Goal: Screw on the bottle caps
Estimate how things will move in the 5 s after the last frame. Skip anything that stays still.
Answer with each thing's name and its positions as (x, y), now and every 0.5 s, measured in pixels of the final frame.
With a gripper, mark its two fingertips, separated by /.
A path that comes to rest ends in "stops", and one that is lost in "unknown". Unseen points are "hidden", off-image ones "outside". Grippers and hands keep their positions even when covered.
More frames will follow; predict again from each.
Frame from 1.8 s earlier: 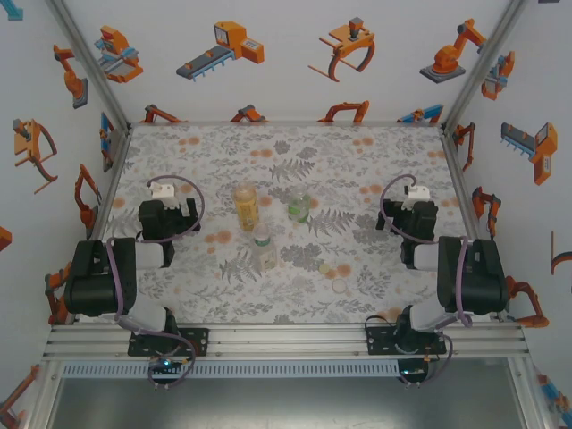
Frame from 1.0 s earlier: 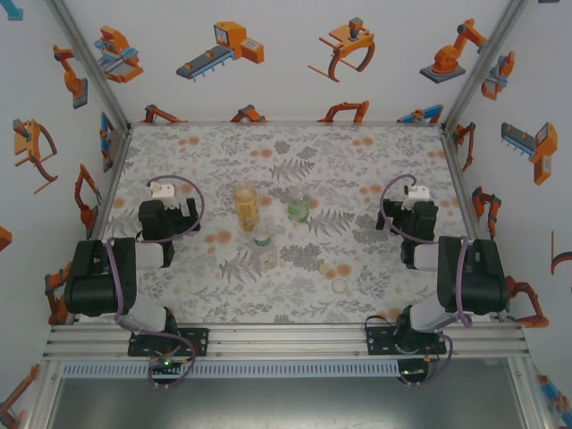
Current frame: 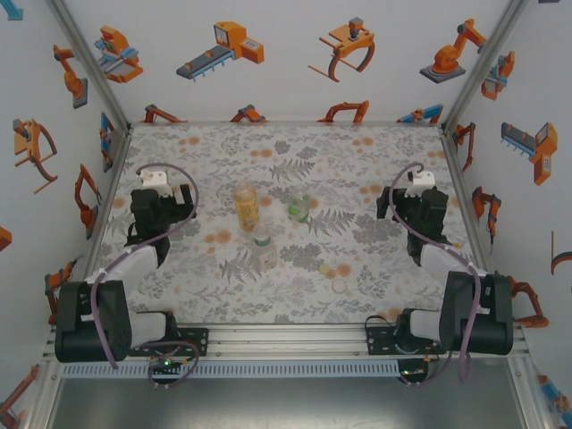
clear bottle with green label: (299, 205) (299, 205) (299, 205) (299, 205) (299, 204) (303, 202) (312, 196) (324, 187) (326, 179) stops
robot's left gripper: (159, 191)/(190, 188) (147, 171)/(179, 164) (144, 186)/(179, 183) (142, 190)/(177, 187) (141, 193)/(176, 189) (152, 189)/(185, 187) (186, 163)/(212, 166) (242, 149)/(256, 166) (288, 156)/(289, 188) (323, 166)/(320, 200) (340, 176)/(338, 208)
robot's right gripper: (383, 188)/(410, 188) (345, 196)/(367, 186) (308, 194)/(324, 177) (287, 191)/(300, 172) (286, 195)/(296, 181) (290, 193)/(299, 182) (303, 188)/(312, 177) (311, 169)/(321, 158) (316, 164)/(321, 149) (318, 163)/(318, 145) (320, 168)/(318, 149)

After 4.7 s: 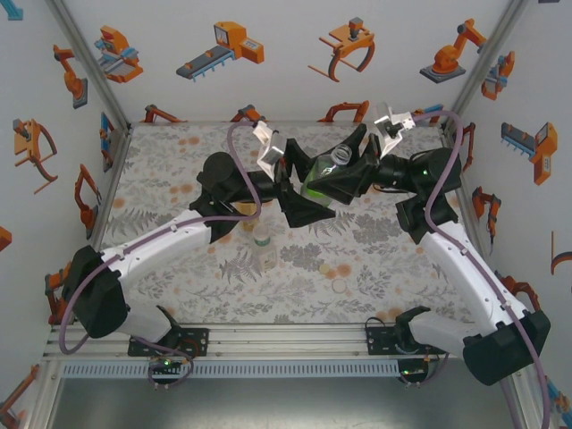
clear bottle with green label: (325, 178) (327, 178) (329, 177) (332, 177) (303, 165) (275, 165) (255, 173) (248, 180) (246, 184) (244, 187) (242, 190)
robot's left gripper: (332, 169)/(328, 202) (341, 181)/(339, 209) (341, 181)/(340, 202) (341, 180)/(340, 200) (317, 168)/(320, 185) (276, 160)/(287, 178) (258, 169)/(270, 187) (251, 176)/(263, 193) (250, 181)/(262, 198) (248, 183)/(260, 200) (246, 186)/(258, 203)
robot's right gripper: (319, 165)/(318, 147) (320, 168)/(319, 149) (322, 168)/(321, 150) (322, 167)/(322, 149) (329, 170)/(337, 151) (323, 187)/(335, 177) (310, 223)/(324, 218) (311, 241)/(326, 239) (315, 251)/(329, 250) (301, 267)/(315, 264) (289, 269)/(303, 265)

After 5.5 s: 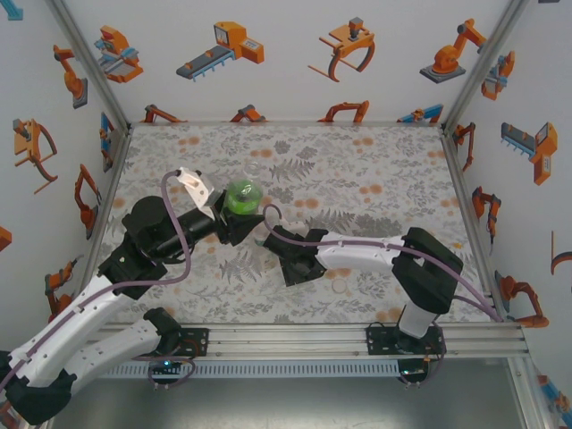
clear bottle with green label: (244, 193) (245, 193) (246, 192) (247, 192) (255, 189) (266, 185) (273, 200) (279, 219) (284, 231) (289, 236) (290, 236)
white bottle cap: hidden hidden hidden hidden hidden hidden hidden (336, 224) (332, 230) (328, 232) (325, 234)
robot's left gripper: (248, 189)/(260, 206) (250, 189)/(261, 205) (250, 189)/(261, 205) (250, 189)/(261, 205) (257, 188)/(268, 204) (267, 179)/(278, 196) (275, 196)/(281, 216) (285, 215)/(286, 238) (292, 226)/(291, 249) (295, 231)/(293, 253) (297, 232)/(294, 254)
robot's right gripper: (289, 268)/(302, 265) (289, 269)/(302, 265) (289, 269)/(301, 266) (290, 269)/(300, 266) (299, 251)/(310, 250) (331, 221)/(342, 221) (337, 207)/(347, 204) (330, 220)/(335, 208) (330, 230)/(332, 215) (326, 233)/(326, 217) (323, 235)/(323, 219)

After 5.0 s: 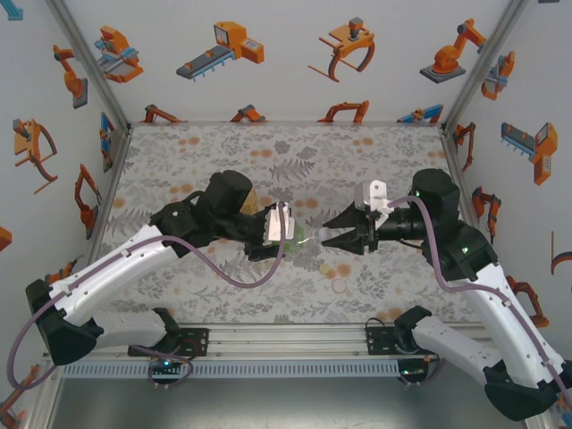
clear bottle with green label: (290, 236) (290, 237) (290, 237) (290, 237) (290, 237) (291, 224) (289, 205) (288, 201) (289, 213) (289, 231) (289, 242)
white bottle cap: (325, 234) (324, 234) (324, 234) (323, 234) (323, 234) (321, 218) (319, 196) (319, 192) (319, 204) (319, 226) (318, 239)
robot's left gripper: (297, 232)/(294, 254) (297, 232)/(295, 253) (297, 230)/(295, 252) (298, 231)/(296, 253) (298, 232)/(296, 254) (298, 218)/(298, 240) (297, 194)/(302, 215) (297, 191)/(303, 212) (300, 203)/(303, 226) (294, 226)/(294, 248) (294, 238)/(291, 261)
robot's right gripper: (323, 235)/(323, 219) (322, 234)/(323, 219) (322, 234)/(323, 219) (321, 235)/(321, 219) (320, 236)/(320, 220) (320, 210)/(325, 200) (330, 174)/(335, 177) (332, 170)/(337, 176) (325, 171)/(336, 172) (331, 226)/(336, 201) (326, 243)/(326, 217)

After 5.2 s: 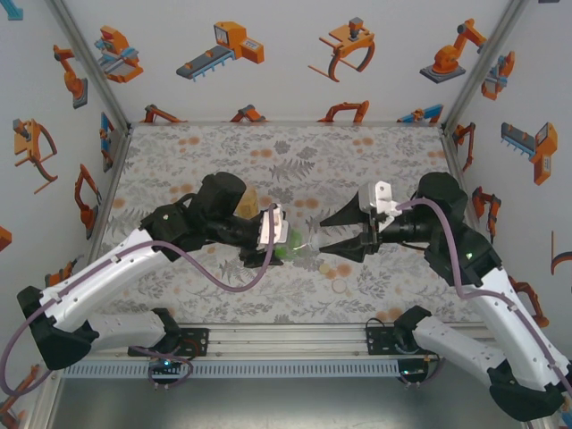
clear bottle with green label: (290, 243) (291, 243) (291, 227) (291, 211) (291, 199) (294, 208) (294, 225) (293, 238) (293, 241) (293, 241) (293, 231)
white bottle cap: (318, 240) (320, 240) (321, 222) (321, 204) (322, 191) (324, 200) (322, 220) (320, 235) (320, 238) (321, 238) (321, 227)
robot's left gripper: (294, 239)/(291, 261) (295, 239)/(292, 261) (296, 237)/(293, 259) (294, 218)/(295, 240) (301, 189)/(306, 210) (303, 194)/(307, 216) (301, 221)/(300, 244) (296, 235)/(294, 257) (298, 238)/(295, 260) (298, 238)/(295, 260) (300, 226)/(299, 248)
robot's right gripper: (322, 241)/(321, 218) (320, 240)/(319, 220) (319, 237)/(319, 221) (317, 208)/(321, 197) (336, 169)/(341, 172) (336, 168)/(346, 169) (334, 219)/(343, 196) (327, 243)/(329, 217) (320, 242)/(320, 220) (319, 241)/(319, 225) (318, 225)/(321, 211)

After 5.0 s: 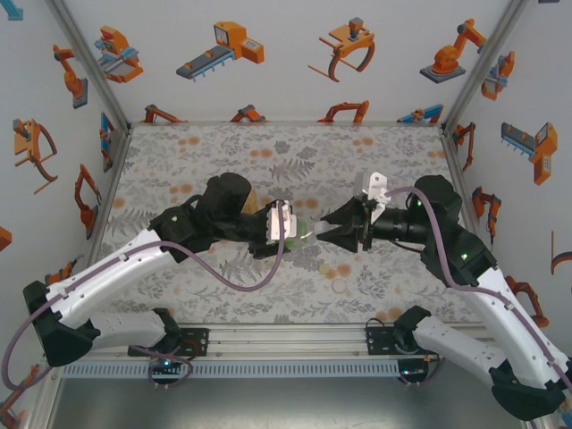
clear bottle with green label: (293, 231) (298, 212) (304, 192) (305, 189) (311, 186) (313, 185) (315, 185) (326, 181) (334, 181) (341, 182) (349, 183)
white bottle cap: (321, 227) (325, 204) (330, 181) hidden hidden hidden hidden hidden hidden hidden hidden
robot's left gripper: (300, 225)/(299, 248) (300, 196)/(305, 217) (307, 185)/(312, 205) (310, 183)/(318, 205) (316, 178)/(327, 197) (317, 173)/(328, 191) (316, 169)/(331, 192) (301, 169)/(319, 195) (265, 168)/(288, 186) (250, 169)/(275, 185) (248, 169)/(273, 184)
robot's right gripper: (318, 224)/(321, 210) (325, 176)/(333, 174) (340, 164)/(348, 168) (335, 156)/(350, 159) (323, 157)/(340, 157) (312, 157)/(327, 156) (313, 157)/(327, 157) (325, 157)/(342, 155) (341, 158)/(358, 157) (343, 161)/(359, 160) (344, 165)/(360, 165)

